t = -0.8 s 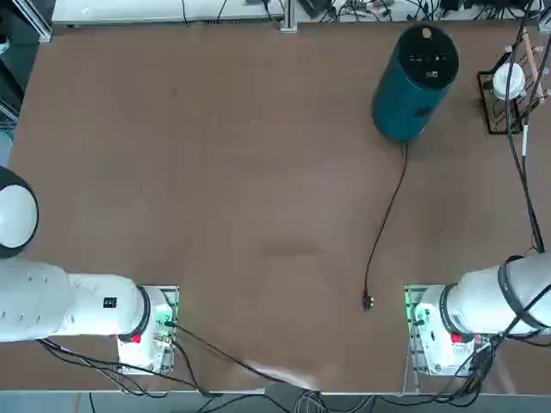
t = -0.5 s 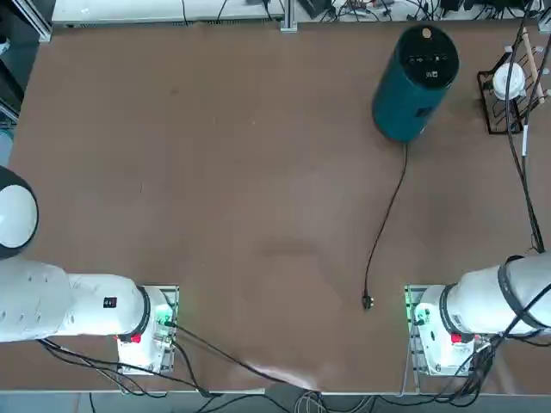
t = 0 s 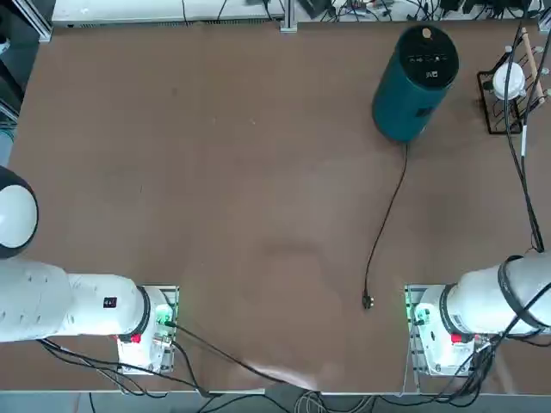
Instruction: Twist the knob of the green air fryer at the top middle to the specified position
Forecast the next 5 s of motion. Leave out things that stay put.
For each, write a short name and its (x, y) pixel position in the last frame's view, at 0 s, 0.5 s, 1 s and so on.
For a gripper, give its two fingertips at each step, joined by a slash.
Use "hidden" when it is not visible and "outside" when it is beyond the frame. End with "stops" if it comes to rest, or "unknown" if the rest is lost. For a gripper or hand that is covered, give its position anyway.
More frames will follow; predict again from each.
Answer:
right gripper: outside outside (438, 17)/(465, 19) (425, 21)/(448, 25) (419, 26)/(440, 31) (418, 28)/(438, 33) (418, 28)/(437, 34) (418, 29)/(435, 35) (420, 29)/(433, 36) stops

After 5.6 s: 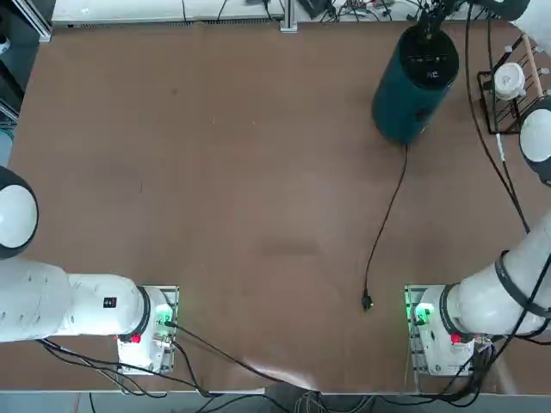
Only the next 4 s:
right gripper: (424, 32)/(429, 37) (425, 32)/(429, 37) (425, 32)/(429, 36) (425, 32)/(429, 36) (425, 26)/(429, 32) (430, 15)/(437, 22) outside outside outside

